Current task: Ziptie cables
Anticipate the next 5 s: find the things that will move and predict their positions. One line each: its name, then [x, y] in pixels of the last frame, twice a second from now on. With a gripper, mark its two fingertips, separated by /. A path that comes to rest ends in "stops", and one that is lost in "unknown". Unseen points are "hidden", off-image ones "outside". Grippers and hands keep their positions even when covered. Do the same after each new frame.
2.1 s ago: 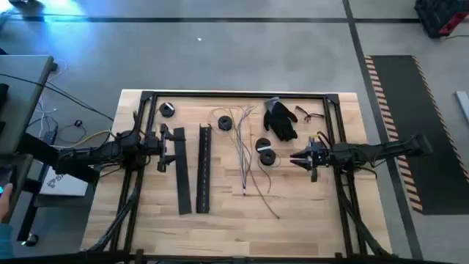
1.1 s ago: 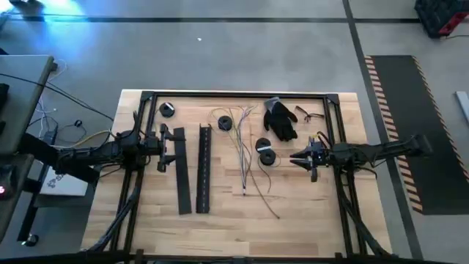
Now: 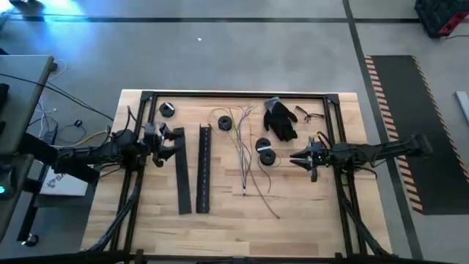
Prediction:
multicolored wire bundle: [242, 146] [242, 146] [242, 146] [242, 146] [242, 146] [242, 146] [242, 146] [242, 146] [242, 146] [252, 152] [276, 167]
flat black strip: [182, 171] [182, 171] [182, 171] [182, 171] [182, 171] [177, 173] [172, 175] stops
black perforated cable duct: [204, 169] [204, 169] [204, 169] [204, 169] [204, 169] [194, 171] [185, 173] stops
left gripper: [183, 134]/[182, 148] [202, 156]/[197, 165] [220, 178]/[213, 183] [227, 182]/[219, 185] [219, 162]/[210, 166] [216, 165]/[207, 169] [213, 169]/[203, 172] [230, 184]/[217, 185] [248, 179]/[238, 179] [256, 175]/[252, 176] [279, 161]/[277, 163]

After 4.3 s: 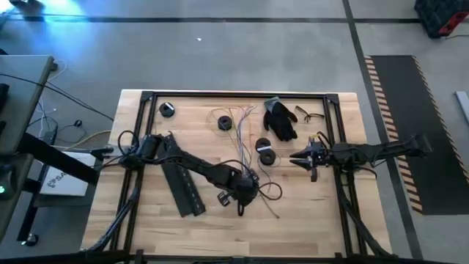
multicolored wire bundle: [242, 146] [266, 161] [290, 176] [300, 184] [287, 183] [274, 182] [266, 182] stops
left gripper: [246, 181]/[242, 181] [270, 167]/[267, 168] [294, 153]/[293, 156] [298, 149]/[298, 153] [274, 159]/[274, 165] [250, 170]/[249, 177] [233, 174]/[233, 183] [228, 170]/[229, 180] [227, 170]/[229, 180] [230, 176]/[232, 185] [230, 177]/[232, 187]
right gripper: [289, 155]/[289, 161] [289, 155]/[289, 161] [289, 155]/[289, 161] [289, 155]/[289, 161] [289, 155]/[289, 161] [289, 155]/[289, 161] [289, 155]/[289, 161] [289, 154]/[289, 159] [286, 170]/[287, 175] [279, 200]/[281, 206] [276, 211]/[278, 218]

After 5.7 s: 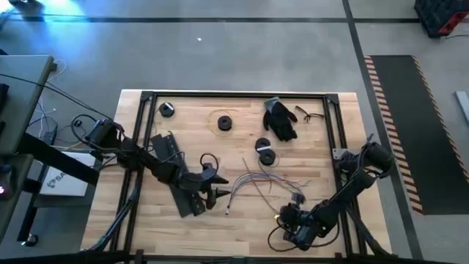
thin zip tie: [259, 189] [256, 190] [250, 188] [247, 184] [246, 183] [245, 182] [243, 183] [243, 185] [244, 186] [247, 181] [248, 181]
left gripper: [229, 182]/[231, 192] [243, 192]/[242, 203] [251, 195]/[252, 207] [255, 194]/[254, 204] [254, 193]/[253, 201] [252, 192]/[250, 199] [245, 199]/[244, 202] [245, 202]/[244, 204] stops
right gripper: [278, 213]/[279, 216] [269, 210]/[270, 213] [255, 200]/[256, 203] [251, 197]/[252, 200] [249, 197]/[250, 200] [248, 198]/[249, 201] [260, 204]/[262, 212] [253, 203]/[254, 211] [248, 203]/[248, 209] [247, 201]/[247, 204] [247, 200]/[247, 203]

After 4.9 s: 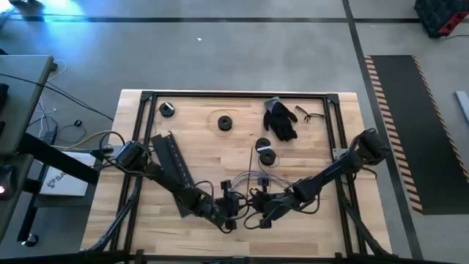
thin zip tie: [248, 181] [248, 182] [245, 183] [242, 185] [241, 186] [240, 186] [240, 185] [239, 184] stops
right gripper: [247, 200]/[247, 203] [248, 200]/[248, 203] [246, 184]/[246, 190] [244, 166]/[245, 175] [242, 153]/[241, 161] [240, 155]/[241, 164] [239, 153]/[240, 161] [236, 154]/[237, 160] [237, 154]/[237, 160] [243, 153]/[244, 159] [248, 154]/[250, 161]

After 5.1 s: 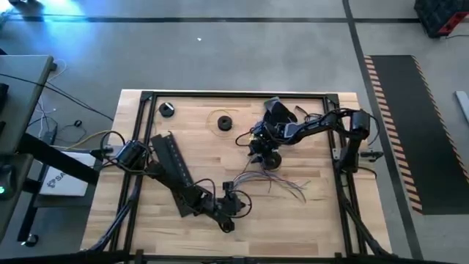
right gripper: [248, 155]/[251, 161] [255, 153]/[257, 156] [253, 150]/[255, 154] [250, 147]/[253, 152] [248, 147]/[250, 153] [244, 151]/[243, 160] [242, 153]/[242, 161] [241, 155]/[241, 163] [239, 157]/[240, 165] [239, 163]/[239, 170] [239, 167]/[238, 173]

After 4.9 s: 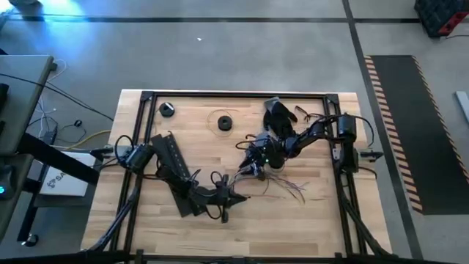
right gripper: [239, 167]/[239, 173] [237, 168]/[236, 173] [235, 168]/[234, 173] [235, 161]/[232, 168] [236, 153]/[231, 161] [233, 152]/[230, 161] [229, 146]/[228, 157] [224, 148]/[226, 160] [226, 153]/[228, 162] [234, 152]/[237, 157] [235, 149]/[239, 154]

